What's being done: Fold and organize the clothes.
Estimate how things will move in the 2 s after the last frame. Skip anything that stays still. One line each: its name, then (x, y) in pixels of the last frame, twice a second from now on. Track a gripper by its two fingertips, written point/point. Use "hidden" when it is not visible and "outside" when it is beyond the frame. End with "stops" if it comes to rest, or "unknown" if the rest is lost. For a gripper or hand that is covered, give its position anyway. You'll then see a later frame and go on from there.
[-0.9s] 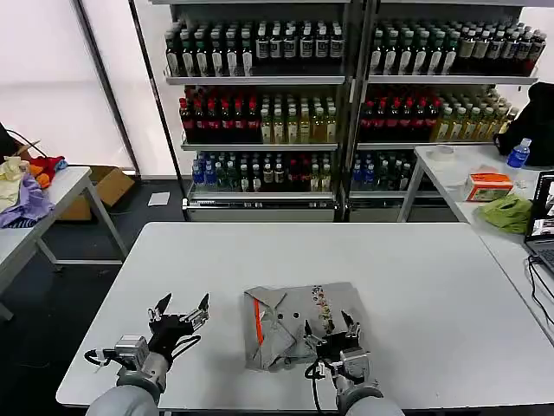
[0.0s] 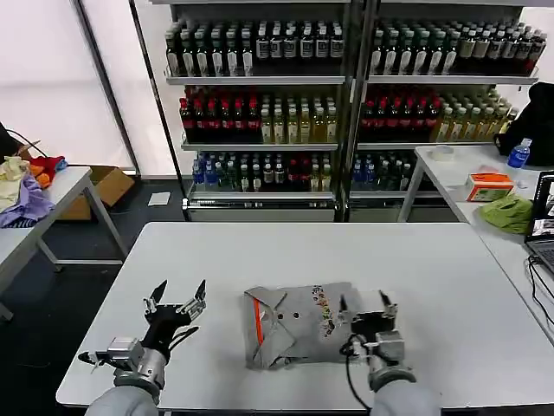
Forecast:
robot's left gripper: (173, 281)/(205, 281) (164, 270)/(197, 269) stops
robot's right gripper: (339, 293)/(371, 288) (415, 282)/(451, 285) (433, 282)/(471, 287) (435, 283)/(473, 290) (427, 283)/(465, 289)

